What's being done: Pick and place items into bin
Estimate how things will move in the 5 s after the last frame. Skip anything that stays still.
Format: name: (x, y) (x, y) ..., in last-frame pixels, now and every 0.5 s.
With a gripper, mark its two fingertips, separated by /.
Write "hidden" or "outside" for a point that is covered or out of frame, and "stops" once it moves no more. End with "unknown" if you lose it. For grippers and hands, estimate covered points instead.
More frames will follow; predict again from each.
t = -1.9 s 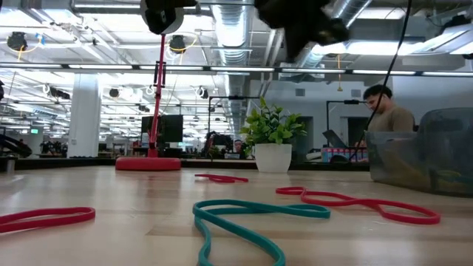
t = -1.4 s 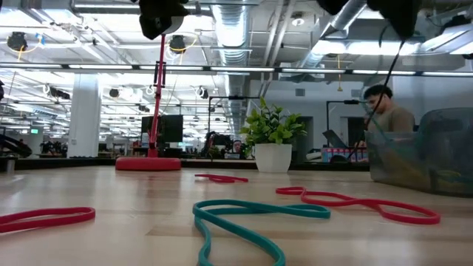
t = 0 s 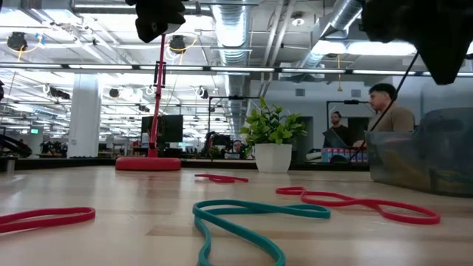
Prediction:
red rubber band: (222, 178) (222, 178) (222, 178) (222, 178) (222, 178) (222, 178) (221, 178) (229, 149) (331, 118) (433, 86) hidden
robot's left gripper: (184, 22)/(184, 13) (184, 22)/(184, 13) (163, 30)/(160, 20) (154, 56)/(150, 48) (151, 35)/(151, 27) (146, 12)/(147, 5) stops
robot's right gripper: (445, 85)/(449, 85) (442, 79)/(454, 80) (361, 15)/(370, 25) (260, 36)/(269, 45) (216, 129)/(227, 134) (217, 158)/(228, 161) (213, 183)/(225, 184) (224, 134)/(224, 135) (359, 50)/(359, 50) (455, 54)/(455, 54) outside

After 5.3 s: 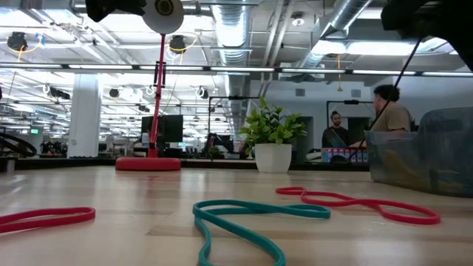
red rubber band: (358, 203) (358, 203) (358, 203) (358, 203) (358, 203) (356, 202) (331, 198) (314, 194) (271, 160) (283, 107) (345, 92)
robot's right gripper: outside (464, 88)/outside (385, 56)/(394, 63) (317, 111)/(324, 119) (310, 198)/(321, 200) (289, 195)/(300, 198) (268, 189)/(279, 191) (262, 202)/(267, 203) (242, 126)/(243, 126) (275, 47)/(275, 47) (331, 33)/(331, 33)

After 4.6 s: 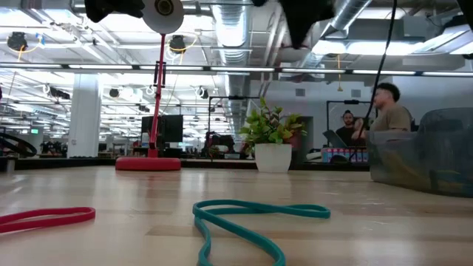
red rubber band: (290, 100) (353, 91) (441, 109) hidden hidden hidden hidden hidden hidden hidden hidden
robot's right gripper: (295, 49)/(295, 49) (345, 33)/(345, 33) (471, 77)/(471, 77) outside (465, 51)/outside (443, 21)/(449, 30) outside outside outside outside outside

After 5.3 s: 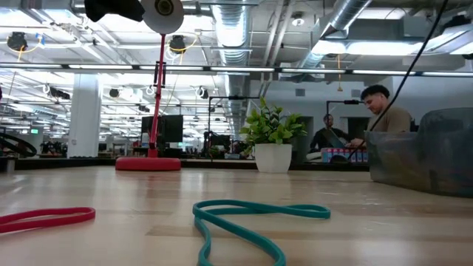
red rubber band: hidden (362, 68) (336, 137) (409, 108) (406, 140) hidden hidden hidden hidden hidden hidden
teal rubber band: hidden hidden hidden hidden hidden hidden hidden hidden hidden (458, 187) (434, 115)
translucent grey plastic bin: (427, 154) (427, 154) (427, 154) (427, 154) (427, 154) (427, 154) (427, 154) (427, 154) (432, 153) (438, 151) (438, 151)
robot's left gripper: (142, 20)/(144, 15) (144, 18)/(145, 13) (144, 18)/(146, 12) (147, 14)/(149, 8) stops
robot's right gripper: outside (436, 33)/(436, 34) (334, 109)/(334, 109) (405, 79)/(405, 79) (415, 99)/(418, 99) (397, 97)/(407, 98) (360, 22)/(357, 37) outside outside outside (440, 45)/(440, 45)

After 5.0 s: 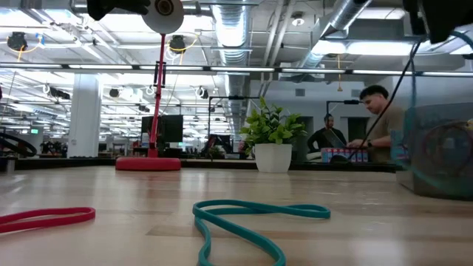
teal rubber band: (434, 115) (433, 96) (427, 62) hidden hidden hidden hidden hidden hidden hidden hidden
robot's left gripper: (148, 13)/(150, 7) (148, 13)/(150, 7) (148, 13)/(150, 7) (148, 13)/(150, 7) (148, 13)/(150, 7) (148, 13)/(150, 7) (147, 12)/(149, 6) (149, 23)/(149, 15) (139, 58)/(134, 46) (116, 126)/(106, 115) (101, 195)/(90, 194)
robot's right gripper: (440, 45)/(440, 45) outside (427, 27)/(427, 27) (405, 22)/(405, 22) (422, 63)/(422, 63) (434, 86)/(441, 88) (392, 78)/(408, 86) (282, 40)/(293, 56) (241, 32)/(248, 47) (238, 39)/(245, 52) (239, 40)/(245, 52)

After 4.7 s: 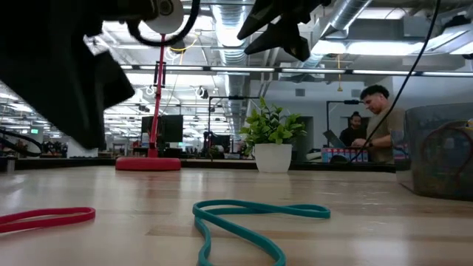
red rubber band: (44, 219) (42, 217) (40, 216) (47, 205) (113, 154) (180, 66) (208, 45) (235, 61) (263, 81) (291, 102) (372, 133)
robot's left gripper: (108, 142)/(95, 132) (110, 193)/(101, 193) (88, 203)/(66, 208) (77, 223)/(74, 224) (156, 111)/(156, 111) (201, 13)/(201, 13) (215, 7)/(215, 7) (216, 8)/(216, 8) (215, 12)/(216, 11) (216, 18)/(218, 17) (216, 18)/(218, 17)
robot's right gripper: (239, 40)/(245, 53) (239, 40)/(245, 52) (238, 41)/(244, 53) (235, 44)/(241, 56) (238, 44)/(244, 55) (225, 14)/(227, 26) outside/(216, 11) (217, 18)/(219, 22) (220, 24)/(220, 24) (257, 72)/(257, 72) (346, 104)/(346, 104)

